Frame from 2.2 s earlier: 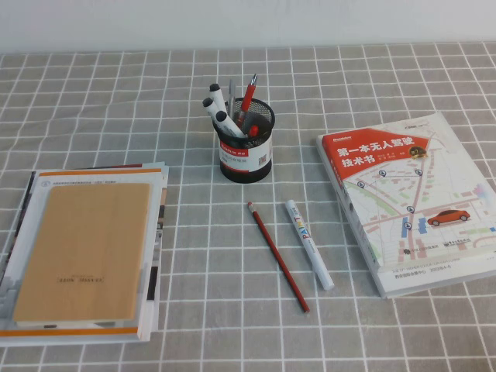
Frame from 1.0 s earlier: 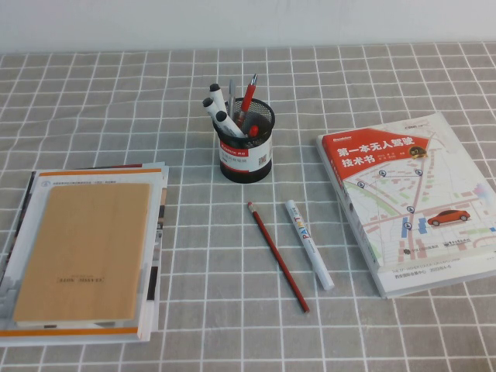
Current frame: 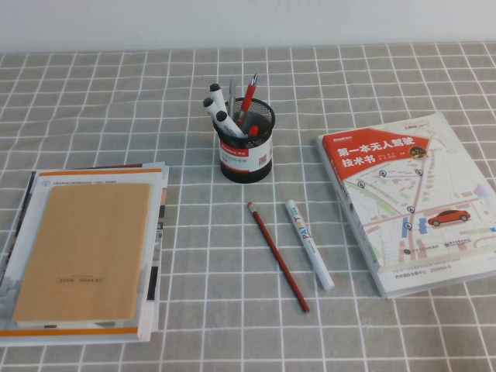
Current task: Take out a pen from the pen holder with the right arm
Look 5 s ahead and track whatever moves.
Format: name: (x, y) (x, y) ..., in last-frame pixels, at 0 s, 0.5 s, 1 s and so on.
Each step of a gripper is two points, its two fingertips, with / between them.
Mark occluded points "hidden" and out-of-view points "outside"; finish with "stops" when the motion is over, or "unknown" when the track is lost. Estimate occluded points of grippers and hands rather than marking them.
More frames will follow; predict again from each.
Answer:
black robot gripper: outside outside outside outside outside (270, 166)/(302, 145) (260, 156)/(290, 136) (247, 144)/(274, 126) (238, 134)/(261, 117) (246, 129)/(256, 120) (247, 129)/(256, 121)

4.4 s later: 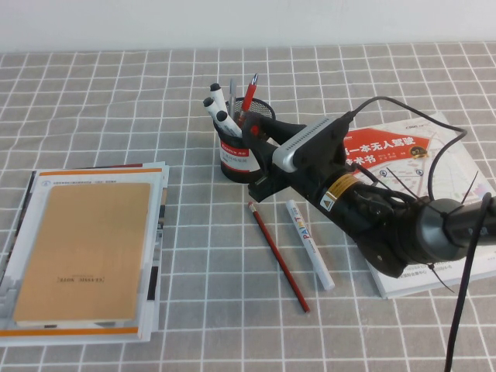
black marker pen with red cap: (246, 146) (246, 146) (246, 146) (246, 146) (246, 146) (246, 145) (247, 132) (254, 85) (316, 78) (358, 211) (304, 253)
black robot gripper: (246, 129)/(256, 119) (247, 129)/(256, 121) (248, 129)/(257, 121) (248, 128)/(257, 120) (249, 128)/(257, 119) (250, 127)/(258, 119) (253, 111)/(261, 102) (255, 63)/(267, 54) (316, 42)/(330, 36) (356, 169)/(369, 165) (288, 204)/(301, 200)

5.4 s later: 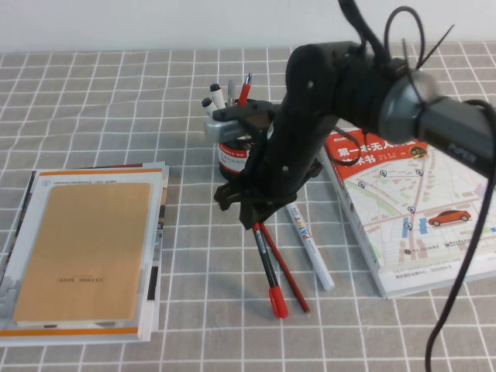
black marker pen with red cap: (270, 268) (265, 269) (260, 267) stops
black robot gripper: (248, 225)/(261, 220) (236, 230)/(250, 226) (244, 228)/(259, 222) (298, 228)/(314, 221) (351, 228)/(368, 219) (438, 300)/(438, 263) (491, 343)/(481, 289) outside outside outside outside

